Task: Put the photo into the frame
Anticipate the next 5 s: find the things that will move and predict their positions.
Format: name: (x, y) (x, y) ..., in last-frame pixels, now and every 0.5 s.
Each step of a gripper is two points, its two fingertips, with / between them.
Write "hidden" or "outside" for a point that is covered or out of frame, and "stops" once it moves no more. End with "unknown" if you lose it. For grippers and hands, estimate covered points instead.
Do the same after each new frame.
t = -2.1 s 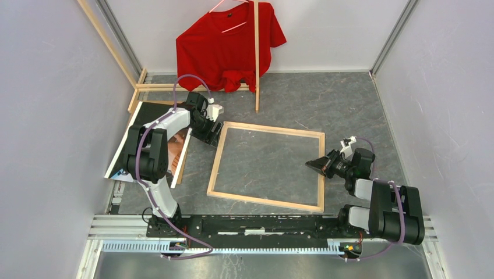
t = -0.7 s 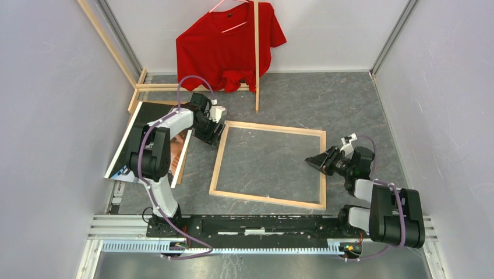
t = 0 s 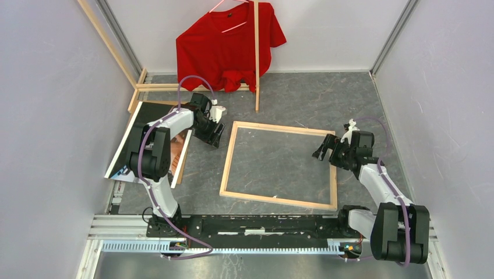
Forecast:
robot's left gripper: (208, 141)/(218, 147) (208, 141)/(218, 147) (208, 141)/(219, 147) (178, 125)/(192, 129) (121, 133)/(139, 134) (115, 135)/(127, 136) (137, 134)/(149, 136) stops
robot's right gripper: (314, 154)/(330, 161) (321, 150)/(340, 155) (314, 148)/(332, 151) (253, 138)/(271, 130) (209, 138)/(227, 130) (214, 151)/(231, 143) (204, 149)/(221, 141) (193, 140)/(208, 139) (184, 125)/(194, 129) (187, 124)/(196, 128) (188, 123)/(199, 127)

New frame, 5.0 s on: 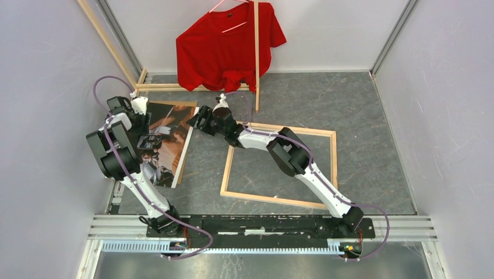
printed photo: (155, 143) (154, 144) (154, 144) (153, 143) (152, 142) (153, 142) (163, 146) (174, 149) stops
brown backing board: (157, 140) (155, 142) (155, 141) (154, 141) (153, 140) (154, 140) (164, 144) (174, 147) stops
robot's left gripper: (138, 134)/(149, 136) (126, 140)/(138, 141) (109, 148)/(122, 150) (108, 149)/(121, 151) (110, 149)/(121, 151) (110, 149)/(121, 152) (110, 149)/(123, 152) (121, 146)/(137, 150) (123, 150)/(137, 154) stops
robot's right gripper: (188, 123)/(199, 127) (186, 121)/(196, 125) (187, 121)/(196, 126) (187, 121)/(196, 126) (189, 125)/(193, 127) (185, 124)/(190, 127) (186, 129)/(186, 129) (210, 137)/(210, 137) (207, 138)/(214, 141) (208, 137)/(218, 140) (207, 136)/(217, 139)

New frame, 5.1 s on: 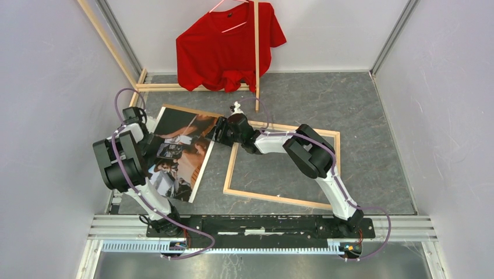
robot's left gripper: (125, 149)/(138, 154) (126, 149)/(138, 154) (127, 149)/(138, 154) (127, 149)/(138, 154) (127, 149)/(138, 154) (131, 146)/(143, 150) (131, 144)/(143, 147) (136, 143)/(148, 146) (144, 123)/(156, 125) (152, 121)/(162, 124) (161, 122)/(171, 125)
robot's right gripper: (207, 136)/(216, 139) (206, 138)/(216, 140) (205, 138)/(215, 140) (199, 129)/(208, 131) (206, 131)/(217, 132) (211, 136)/(224, 138) (212, 143)/(224, 145) (208, 152)/(221, 153) (216, 128)/(229, 132) stops

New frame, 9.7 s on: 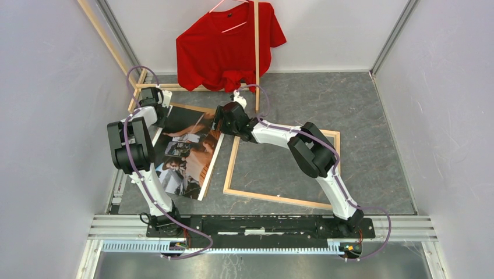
printed photo: (182, 150) (182, 150) (182, 150) (182, 150) (181, 151) (182, 152) (183, 153) (248, 109) (304, 95) (301, 132) (292, 166)
robot's left gripper: (154, 123)/(161, 125) (154, 123)/(161, 125) (154, 123)/(161, 125) (154, 123)/(161, 125) (154, 123)/(161, 125) (155, 123)/(161, 125) (144, 125)/(162, 131) stops
robot's right gripper: (212, 125)/(226, 128) (216, 124)/(232, 127) (214, 121)/(229, 125) (214, 122)/(228, 126) (209, 121)/(223, 124) (214, 121)/(218, 122) (218, 122)/(218, 122) (271, 79)/(271, 79) (316, 76)/(316, 76) (265, 148)/(265, 148) (254, 165)/(254, 165)

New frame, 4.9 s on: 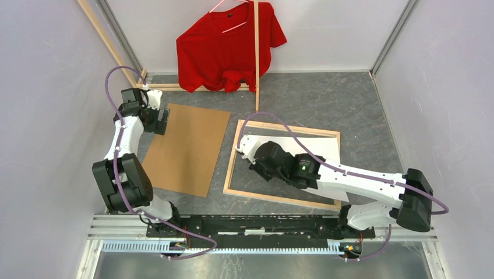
robot's left gripper: (142, 125)/(163, 130) (142, 126)/(163, 130) (142, 126)/(163, 131) (141, 127)/(162, 131) (142, 127)/(163, 132) (142, 129)/(163, 133) (144, 130)/(164, 135) (132, 127)/(152, 130) (127, 138)/(144, 139) (134, 141)/(147, 142) (142, 140)/(148, 141)
robot's right gripper: (258, 165)/(258, 165) (252, 163)/(252, 163) (254, 160)/(254, 160) (248, 162)/(248, 162) (253, 163)/(253, 163) (246, 174)/(259, 155) (242, 182)/(252, 162) (223, 152)/(238, 140) (208, 152)/(225, 147) (203, 152)/(222, 150) (197, 150)/(215, 152)

